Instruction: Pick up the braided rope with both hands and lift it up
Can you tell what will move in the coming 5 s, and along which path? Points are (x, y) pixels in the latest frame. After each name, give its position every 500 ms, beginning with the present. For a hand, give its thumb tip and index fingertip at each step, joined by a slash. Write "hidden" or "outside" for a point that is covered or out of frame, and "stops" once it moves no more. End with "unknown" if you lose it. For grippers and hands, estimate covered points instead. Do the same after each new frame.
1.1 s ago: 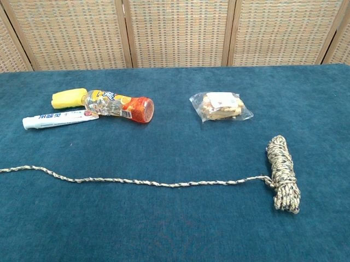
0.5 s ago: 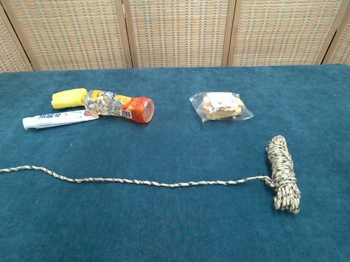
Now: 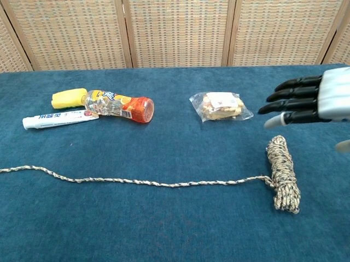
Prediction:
braided rope: (278, 175) (278, 175) (278, 175) (273, 164) (264, 147) (263, 150) (264, 152) (265, 153) (259, 145) (226, 100) (190, 65)
left robot hand: outside outside outside outside outside (25, 169)/(37, 149) (42, 169)/(48, 159) (49, 171)/(52, 165) (47, 164)/(48, 159) (25, 133)/(27, 128) (12, 117)/(14, 112)
right robot hand: (337, 147)/(266, 126) (317, 169)/(255, 161) (306, 172)/(262, 167) (292, 161)/(263, 154) (283, 146)/(254, 135) (283, 147)/(253, 137) (285, 148)/(254, 139) (285, 149)/(255, 140) (280, 143)/(251, 131) (247, 106)/(227, 86) (207, 76)/(196, 55)

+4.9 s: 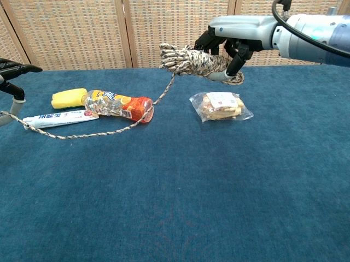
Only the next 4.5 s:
braided rope: (191, 65) (185, 63) (174, 79) (166, 93) (159, 95) (154, 59) (186, 9) (205, 5) (205, 7) (206, 16)
left robot hand: (11, 118)/(13, 114) (14, 112)/(17, 108) (58, 49)/(61, 42) outside outside outside (101, 35)/(99, 28) (56, 76)/(55, 71) (48, 80)/(48, 75) outside
right robot hand: (209, 76)/(197, 56) (200, 72)/(192, 52) (189, 85)/(180, 68) (179, 102)/(169, 84) (170, 105)/(157, 85) (165, 74)/(156, 48) (184, 19)/(178, 0) (209, 12)/(200, 0) (208, 17)/(201, 0) (210, 26)/(206, 0)

